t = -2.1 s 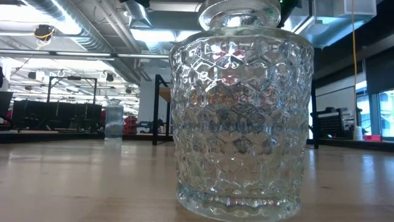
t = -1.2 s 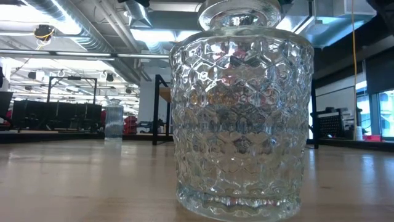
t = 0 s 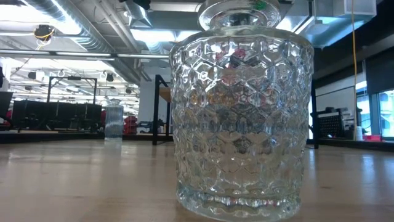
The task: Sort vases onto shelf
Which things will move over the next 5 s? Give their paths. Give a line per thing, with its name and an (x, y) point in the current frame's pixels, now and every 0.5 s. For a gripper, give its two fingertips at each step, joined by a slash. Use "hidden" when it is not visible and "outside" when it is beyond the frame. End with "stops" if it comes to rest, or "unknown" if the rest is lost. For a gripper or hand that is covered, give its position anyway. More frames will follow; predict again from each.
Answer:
robot's left gripper: (148, 8)/(148, 5) (148, 8)/(148, 5) (148, 8)/(148, 5) (148, 8)/(148, 5) (148, 9)/(148, 5) (148, 8)/(148, 5) (148, 8)/(148, 5) (168, 3)/outside (200, 40)/(201, 38) (200, 75)/(200, 75) (209, 73)/(209, 73)
robot's right gripper: (227, 49)/(234, 54) (234, 53)/(239, 55) (241, 59)/(247, 60) (243, 59)/(249, 60) (242, 59)/(248, 60) (241, 58)/(248, 60) (240, 55)/(253, 58) (239, 9)/(249, 19) outside/(253, 4) (252, 1)/(261, 9) (247, 13)/(254, 21)

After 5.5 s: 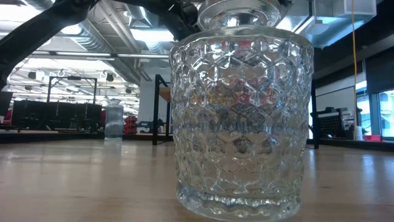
robot's left gripper: (210, 62)/(210, 62) (211, 62)/(211, 62) (199, 69)/(199, 69) (197, 71)/(197, 71) stops
robot's right gripper: (229, 44)/(230, 44) (229, 53)/(229, 53) (225, 61)/(225, 61) (220, 65)/(220, 65) (216, 64)/(216, 64) (216, 64)/(216, 64) (221, 56)/(221, 56) (236, 63)/(236, 63) (241, 65)/(241, 65) (244, 68)/(244, 68) (243, 68)/(243, 68)

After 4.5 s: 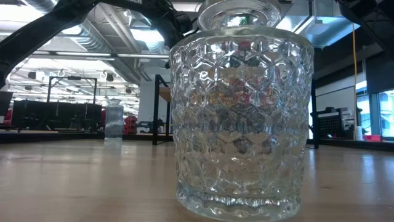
ribbed clear glass vase: (114, 120) (114, 120) (114, 120) (114, 120) (114, 120) (114, 120) (114, 120) (115, 120) (117, 120) (120, 116) (128, 88)
robot's left gripper: (196, 71)/(196, 71) (196, 71)/(196, 71) (196, 71)/(196, 71) (176, 51)/(176, 51) (139, 40)/(139, 40) (122, 77)/(122, 77) (117, 91)/(126, 87) (112, 102)/(122, 100) (116, 108)/(126, 107) (119, 108)/(128, 106) (119, 83)/(129, 79)
robot's right gripper: (244, 68)/(244, 68) (243, 68)/(243, 68) (246, 62)/(246, 62) (243, 29)/(243, 29) (260, 2)/(260, 2) outside outside stops

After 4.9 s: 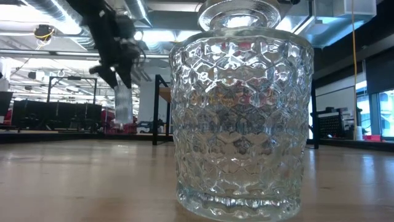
ribbed clear glass vase: (123, 102) (147, 35) hidden hidden hidden hidden hidden hidden hidden hidden hidden
robot's left gripper: (120, 91)/(129, 88) (142, 31)/(151, 25) (178, 40)/(186, 36) (180, 60)/(187, 57) (181, 64)/(188, 61) (181, 65)/(187, 60) (182, 64)/(189, 60) (182, 64)/(189, 60) (182, 64)/(189, 60) (179, 65)/(188, 60) (168, 47)/(178, 40)

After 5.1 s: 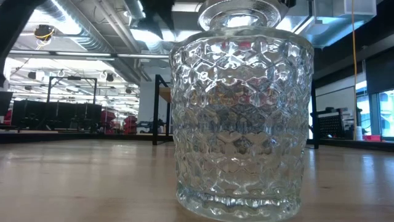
robot's left gripper: (165, 39)/(174, 30) (189, 14)/(191, 5) (200, 55)/(200, 55) (193, 65)/(193, 65) (189, 67)/(189, 67) (192, 67)/(192, 67) (168, 22)/(168, 22) (141, 13)/(141, 13) (126, 16)/(126, 16) (124, 13)/(124, 13) (122, 11)/(122, 11)

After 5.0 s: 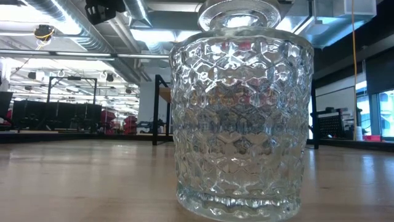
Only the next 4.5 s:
robot's left gripper: (122, 11)/(122, 11) (124, 11)/(124, 11) (127, 10)/(127, 10) (133, 16)/(133, 16) stops
robot's right gripper: outside outside (378, 37)/(384, 43) (295, 16)/(301, 19) (277, 43)/(283, 44) (264, 55)/(269, 55) (269, 52)/(275, 53) (267, 51)/(273, 52) (270, 52)/(276, 53) (268, 59)/(274, 61)

